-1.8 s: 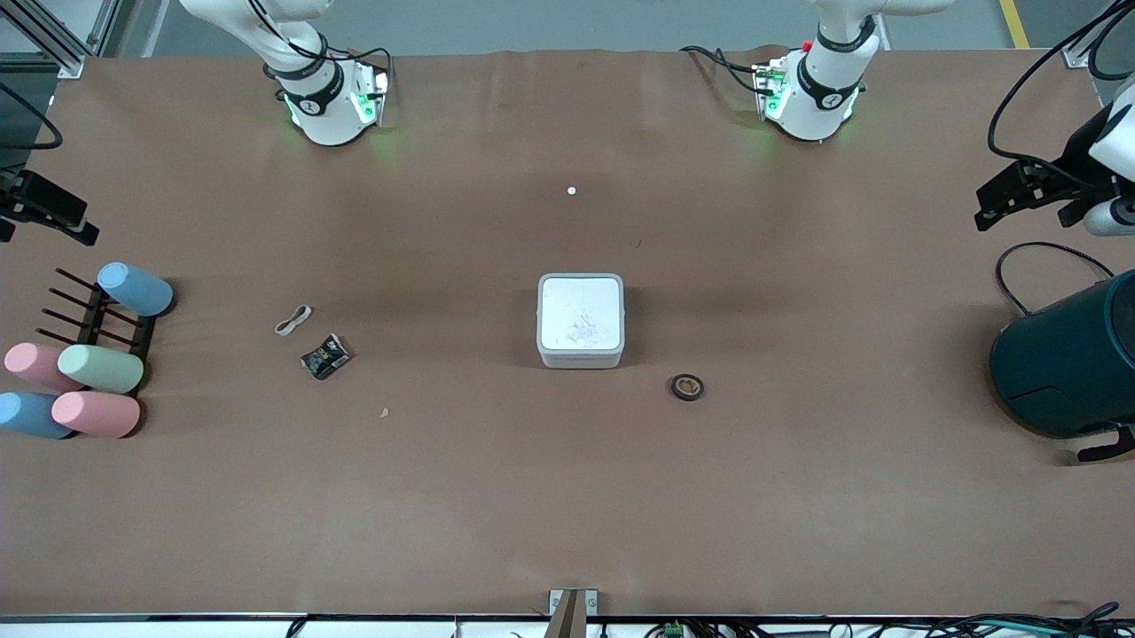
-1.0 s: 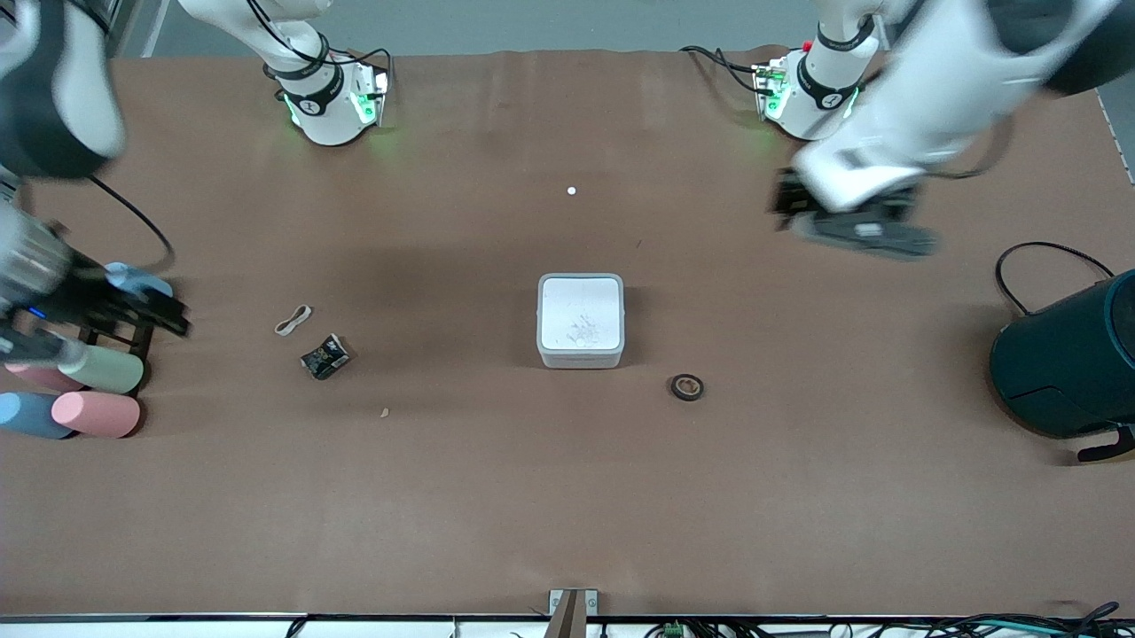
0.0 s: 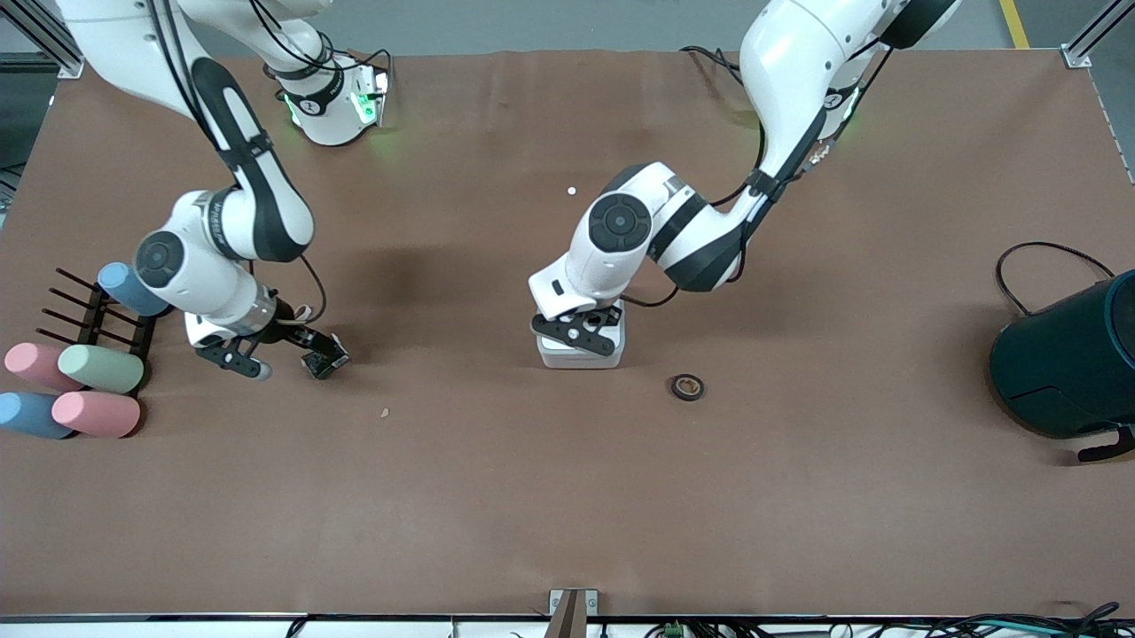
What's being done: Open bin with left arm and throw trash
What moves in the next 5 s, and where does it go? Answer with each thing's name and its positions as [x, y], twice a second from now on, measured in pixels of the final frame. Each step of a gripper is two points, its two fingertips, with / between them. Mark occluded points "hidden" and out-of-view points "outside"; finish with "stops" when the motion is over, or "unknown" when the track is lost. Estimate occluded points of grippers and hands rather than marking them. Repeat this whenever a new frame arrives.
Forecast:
small black packet: [324, 356] [327, 356] [329, 356] [343, 359] [404, 352] [534, 334] [561, 324] [574, 316] [583, 309] [580, 307] hidden
robot's left gripper: [573, 322]/[573, 322] [577, 324]/[578, 324] [693, 351]/[696, 352] [682, 367]/[711, 378] [692, 380]/[738, 397] [671, 385]/[717, 400] [659, 384]/[701, 399] [672, 393]/[699, 402] [682, 382]/[710, 389] [632, 345]/[657, 349] [595, 306]/[620, 308]
robot's right gripper: [290, 337]/[329, 352] [309, 345]/[346, 361] [305, 361]/[336, 375] [334, 370]/[347, 375] [386, 367]/[401, 374] [533, 346]/[551, 350] [565, 333]/[581, 336] [561, 318]/[583, 322] [542, 315]/[591, 324] [395, 343]/[445, 362] [262, 340]/[303, 363]

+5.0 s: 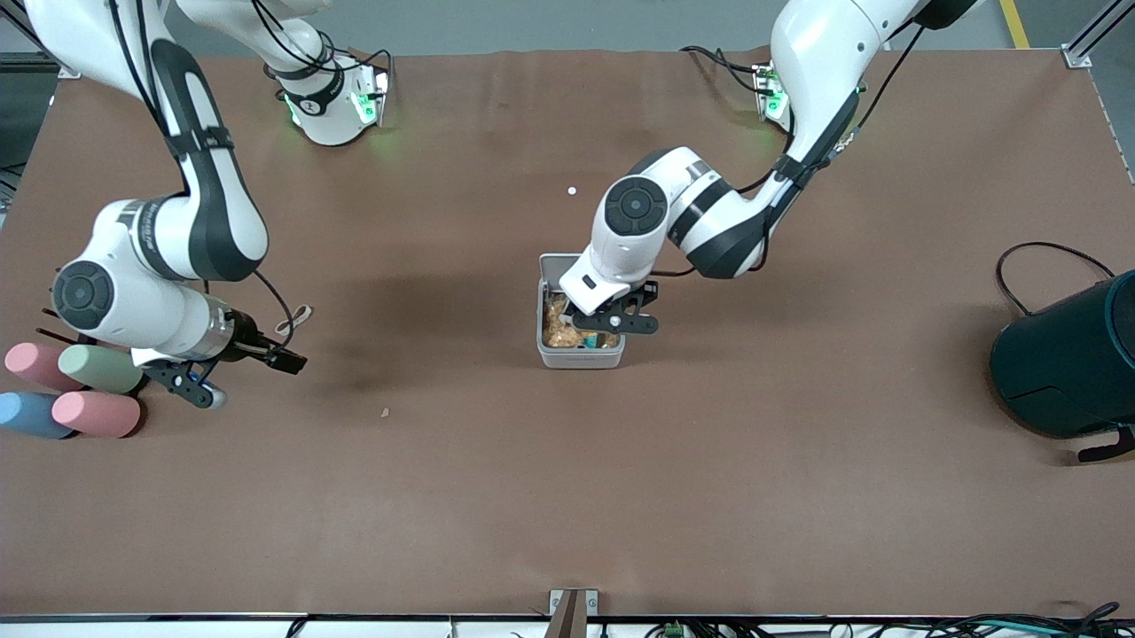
black tape ring: hidden hidden [603, 308] [603, 308] [605, 314] [606, 321] [605, 326] [603, 331] stops
white looped strip: [293, 321] [293, 321] [293, 321] [297, 323] [347, 344] [424, 353] [493, 333] [562, 312] [588, 310] stops
robot's left gripper: [595, 306]/[620, 307] [583, 301]/[626, 303] [631, 328]/[687, 323] [778, 322]/[844, 317] [971, 234]/[1051, 233] [1008, 232]/[1090, 233] stops
robot's right gripper: [262, 340]/[302, 363] [265, 314]/[296, 339] [274, 305]/[302, 328] [287, 319]/[293, 324] [325, 352]/[327, 353] [469, 356]/[471, 358] [561, 334]/[564, 335] [574, 305]/[577, 306] [573, 303]/[576, 304] [567, 301]/[584, 310] [550, 286]/[592, 311]

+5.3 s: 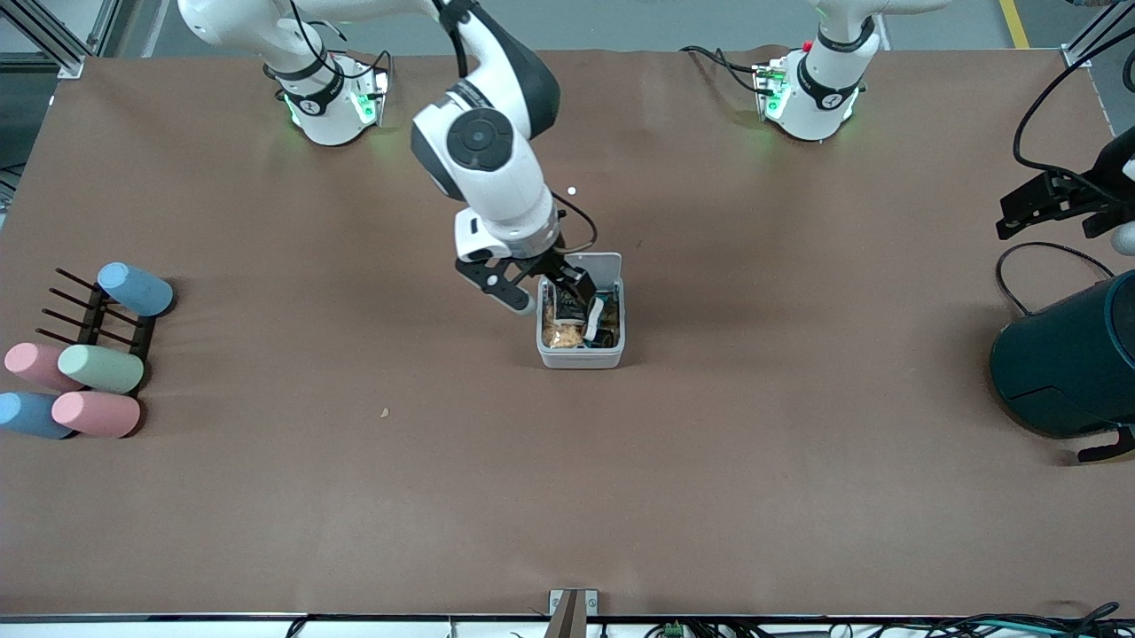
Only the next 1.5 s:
robot's right gripper: [537, 273]/[580, 299] [373, 304]/[415, 337] [124, 253]/[182, 265] [39, 216]/[113, 206]

